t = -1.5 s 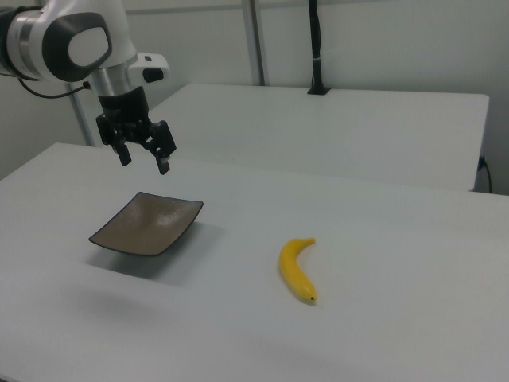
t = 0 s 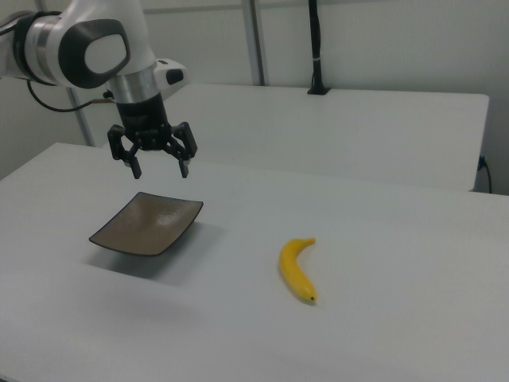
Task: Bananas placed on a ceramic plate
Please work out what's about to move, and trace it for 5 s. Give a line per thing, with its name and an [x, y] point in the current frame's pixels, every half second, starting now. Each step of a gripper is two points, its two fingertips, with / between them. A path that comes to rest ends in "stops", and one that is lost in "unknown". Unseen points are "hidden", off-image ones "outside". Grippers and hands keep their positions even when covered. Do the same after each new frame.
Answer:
yellow banana: [293, 268] [293, 268] [293, 268] [293, 268] [293, 268] [293, 268] [293, 268] [292, 269] [291, 269] [284, 258] [264, 220]
gripper: [184, 175]/[140, 176] [213, 168]/[169, 170] [261, 172]/[218, 172] [295, 197]/[252, 196] [313, 215]/[271, 214] [323, 240]/[283, 241] [312, 261]/[273, 261] [300, 269]/[272, 269] [294, 270]/[279, 271] [295, 266]/[279, 266] [279, 226]/[262, 227]

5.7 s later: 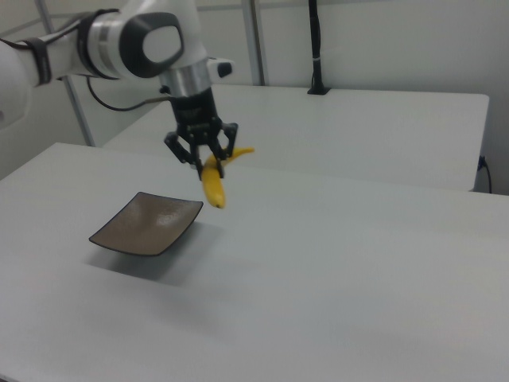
yellow banana: [216, 174] [188, 182] [160, 189] [144, 198] [145, 209] [146, 219] [150, 221] stops
gripper: [222, 177]/[205, 179] [166, 166]/[150, 168] [151, 181]/[136, 181] [149, 204]/[135, 203] [151, 218]/[139, 217] [151, 221]/[139, 219] [160, 221]/[130, 218] [160, 200]/[128, 197] [144, 166]/[107, 161] [152, 158]/[116, 150] unknown

